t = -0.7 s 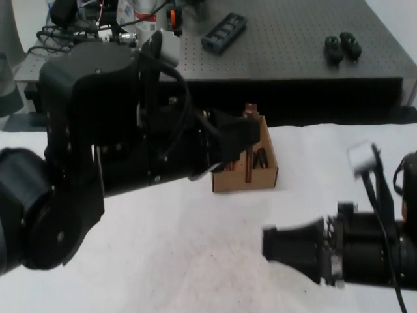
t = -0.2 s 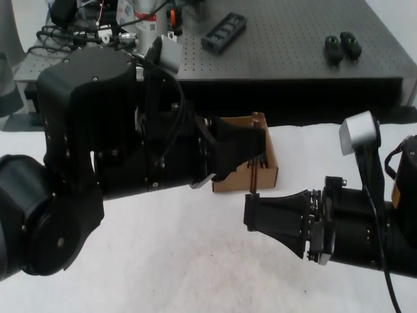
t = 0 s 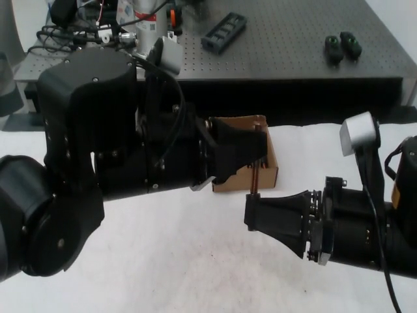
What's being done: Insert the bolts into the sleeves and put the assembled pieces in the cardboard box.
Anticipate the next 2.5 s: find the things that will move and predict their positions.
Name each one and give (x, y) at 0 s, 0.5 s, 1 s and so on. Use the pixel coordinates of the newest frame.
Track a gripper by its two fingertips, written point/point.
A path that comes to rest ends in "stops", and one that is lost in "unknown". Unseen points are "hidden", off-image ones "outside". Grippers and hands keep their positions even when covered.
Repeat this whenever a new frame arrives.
copper-colored bolt: (257, 156) (258, 154) (276, 162) hidden hidden hidden
black sleeve: (253, 212) (255, 194) (275, 155) hidden hidden hidden
left gripper: (265, 143)/(261, 148) (265, 141)/(262, 146) (246, 145)/(237, 155) (179, 194)/(169, 203) (112, 243)/(101, 251) (59, 282)/(47, 289)
right gripper: (248, 210)/(247, 215) (250, 192)/(249, 197) (268, 153)/(267, 158) (262, 139)/(261, 144) (256, 124)/(255, 130) (251, 113)/(250, 118)

